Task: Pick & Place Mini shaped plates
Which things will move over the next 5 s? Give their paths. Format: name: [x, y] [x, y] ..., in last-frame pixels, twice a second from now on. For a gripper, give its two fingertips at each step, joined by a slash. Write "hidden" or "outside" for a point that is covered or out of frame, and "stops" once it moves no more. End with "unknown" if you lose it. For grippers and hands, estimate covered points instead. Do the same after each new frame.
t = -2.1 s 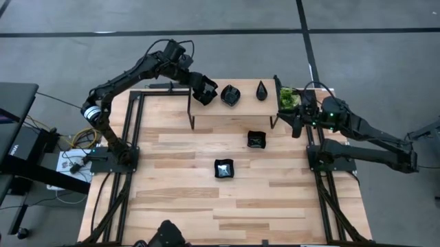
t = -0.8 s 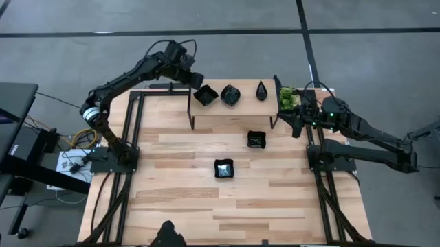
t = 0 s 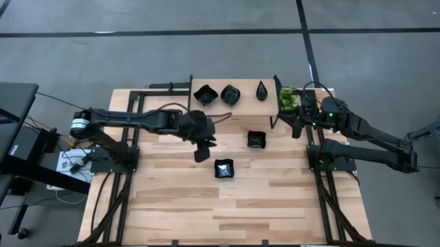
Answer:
robot's left gripper: [215, 140]/[216, 144] [227, 148]/[227, 153] [226, 162]/[226, 166] [225, 159]/[226, 163] [223, 157]/[224, 161] [223, 160]/[224, 164] [223, 159]/[223, 163] [223, 160]/[223, 164] [224, 161]/[224, 164] stops

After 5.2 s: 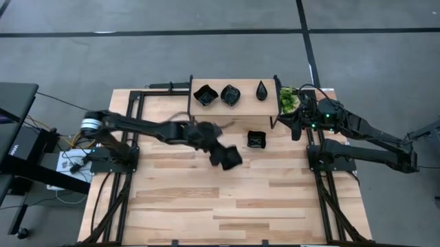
black square mini dish: [230, 158] [212, 89] [208, 87] [206, 87] [206, 89] [207, 91] stops
robot's left gripper: [226, 151]/[226, 151] [203, 88]/[203, 88] [205, 81]/[205, 81] [199, 81]/[199, 81] [201, 85]/[201, 85] [202, 86]/[202, 86] [201, 86]/[201, 86] [200, 87]/[200, 87] [199, 86]/[201, 87] [205, 94]/[208, 97] [216, 127]/[218, 131]

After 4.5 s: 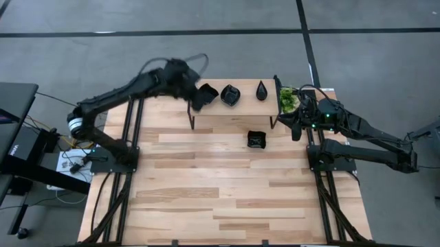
robot's left gripper: [205, 94]/[208, 97] [216, 127]/[218, 131] [217, 139]/[219, 142] [199, 130]/[200, 133] [188, 130]/[189, 133] stops
robot's right gripper: [276, 119]/[277, 116] [276, 119]/[277, 116] [271, 133]/[272, 130] [270, 142]/[272, 139] [263, 145]/[266, 144] [261, 142]/[265, 141] [261, 142]/[264, 142] [261, 141]/[264, 141] [260, 140]/[264, 140] [258, 142]/[262, 142] [255, 145]/[258, 145]

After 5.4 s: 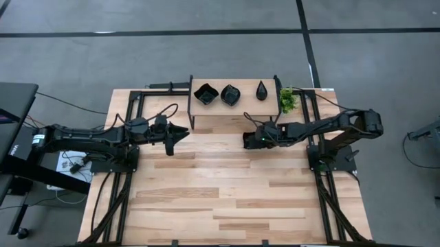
black square mini dish: [252, 140] [247, 142] [230, 141] [229, 134] [222, 129] [216, 123] [211, 122] [206, 122] [203, 122] [202, 124] [203, 119]
robot's left gripper: [189, 130]/[190, 133] [189, 131]/[190, 134] [190, 133]/[190, 136] [193, 132]/[193, 136] [198, 126]/[199, 130] [200, 119]/[202, 123] [199, 118]/[202, 123] [197, 115]/[200, 119] [198, 116]/[200, 120] [200, 119]/[200, 119] [198, 114]/[198, 114]
robot's right gripper: [257, 143]/[258, 143] [253, 143]/[253, 143] [236, 138]/[236, 138] [234, 129]/[234, 129] [234, 121]/[234, 121] [223, 117]/[223, 117] [217, 112]/[217, 112] [214, 112]/[214, 112] [212, 115]/[212, 115] [210, 117]/[211, 115] [219, 115]/[222, 104]

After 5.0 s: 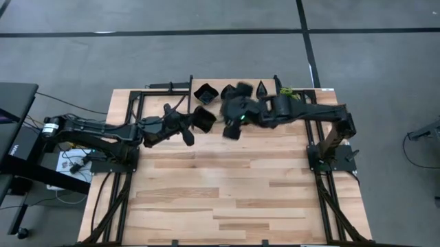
black square mini dish: [203, 119] [206, 91] [207, 87] [208, 90] [206, 90] stops
robot's left gripper: [198, 114]/[198, 114] [201, 90]/[201, 90] [203, 86]/[203, 86] [201, 88]/[201, 88] [199, 89]/[199, 89] [200, 90]/[200, 90] [200, 89]/[202, 91] [198, 86]/[201, 89] [188, 95]/[190, 99] [173, 124]/[172, 129] [175, 136]/[173, 142]
robot's right gripper: [219, 115]/[222, 104] [246, 117]/[250, 109] [255, 122]/[258, 114] [263, 119]/[267, 111] [259, 124]/[263, 116] [258, 123]/[261, 115] [258, 123]/[261, 115] [257, 123]/[261, 115] [265, 118]/[269, 110] [275, 121]/[278, 114] [279, 129]/[281, 123]

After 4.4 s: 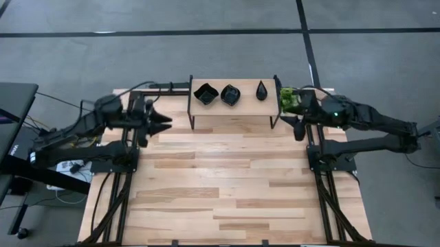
robot's left gripper: [173, 119]/[173, 124] [178, 137]/[176, 143] [172, 142]/[170, 148] stops
robot's right gripper: [277, 117]/[280, 110] [276, 129]/[278, 123] [285, 135]/[286, 129] [279, 140]/[279, 135] [279, 142]/[280, 137] stops

